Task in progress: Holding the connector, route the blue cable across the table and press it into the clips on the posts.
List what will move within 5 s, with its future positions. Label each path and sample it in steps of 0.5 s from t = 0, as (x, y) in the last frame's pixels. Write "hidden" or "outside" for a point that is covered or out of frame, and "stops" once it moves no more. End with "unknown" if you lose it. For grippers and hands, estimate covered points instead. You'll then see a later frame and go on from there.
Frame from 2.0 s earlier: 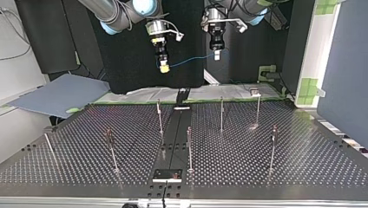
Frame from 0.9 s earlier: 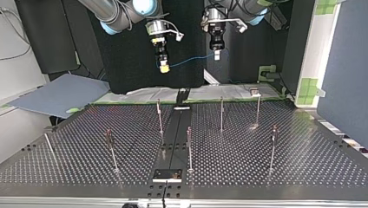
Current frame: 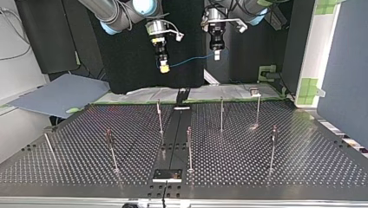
blue cable: (194, 58) (194, 58) (194, 58) (194, 58) (194, 58) (195, 57) (196, 55) (197, 54) (198, 54) (199, 55) (204, 61)
robot's left gripper: (217, 59) (217, 59) (217, 59) (217, 59) (217, 59) (217, 59) (217, 59) (218, 57) (219, 51) (221, 49) (232, 57)
robot's right gripper: (166, 69) (166, 69) (166, 69) (166, 69) (166, 69) (166, 69) (169, 62) (169, 61) (169, 61) (168, 68) (173, 76)

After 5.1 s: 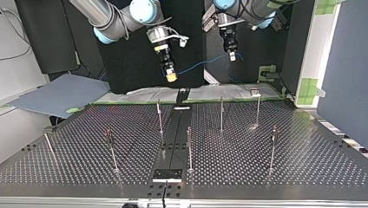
blue cable: (206, 62) (208, 70) (216, 75) (224, 84) (237, 92) (249, 100) (251, 106) (254, 115) (256, 122) (258, 128) (257, 130)
robot's left gripper: (233, 60) (240, 71) (246, 79) (257, 87) (279, 100) (297, 109) (293, 114) (296, 123) (297, 131) (300, 136) (295, 145)
robot's right gripper: (173, 77) (173, 81) (179, 84) (186, 94) (195, 99) (204, 104) (210, 115) (214, 121) (218, 128) (220, 143) (216, 148)

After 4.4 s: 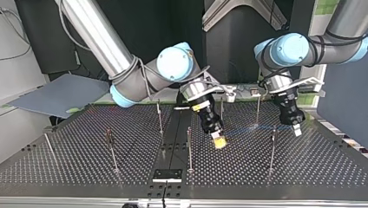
blue cable: (259, 127) (257, 130) (256, 133) (254, 136) (251, 133) (248, 131) stops
robot's left gripper: (299, 135) (298, 145) (286, 144) (289, 142) (287, 133) (284, 120) (280, 113) (272, 113) (262, 122) (259, 131) (257, 139)
robot's right gripper: (220, 140) (218, 147) (209, 149) (213, 144) (216, 137) (211, 133) (211, 134) stops

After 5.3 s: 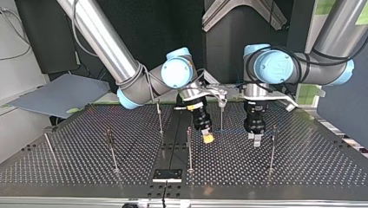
blue cable: (247, 131) (249, 131) (251, 126) (252, 114) (249, 104) (246, 97) (243, 93) (241, 94) (240, 98) (239, 102) (238, 105)
robot's left gripper: (255, 142) (256, 142) (255, 134) (254, 122) (249, 107) (244, 97) (239, 97) (237, 98) (235, 101) (236, 110) (235, 117)
robot's right gripper: (209, 135) (208, 135) (208, 134) (204, 121) (202, 113) (199, 102) (198, 100) (194, 101) (193, 101) (188, 104) (184, 111)

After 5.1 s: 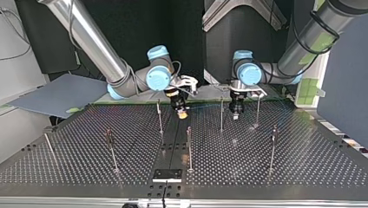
robot's left gripper: (236, 119) (238, 119) (238, 111) (232, 100) (220, 97) (212, 98) (207, 105) (204, 115) (205, 116) (205, 114) (209, 117)
robot's right gripper: (183, 112) (180, 113) (179, 113) (179, 113) (179, 113) (175, 115) (175, 116) (176, 116) (176, 115) (176, 116) (173, 122)

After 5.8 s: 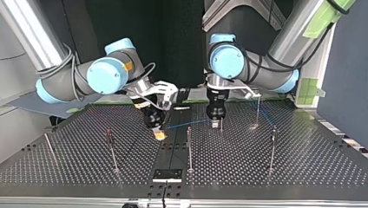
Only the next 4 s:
blue cable: (229, 112) (226, 116) (224, 119) (222, 123) (218, 130) (216, 134) (214, 130) (213, 123) (211, 116)
robot's left gripper: (215, 127) (214, 135) (206, 132) (208, 140) (207, 150) (210, 150) (209, 142) (205, 127) (198, 120)
robot's right gripper: (162, 131) (153, 138) (150, 134) (154, 132) (146, 137) (136, 141) stops

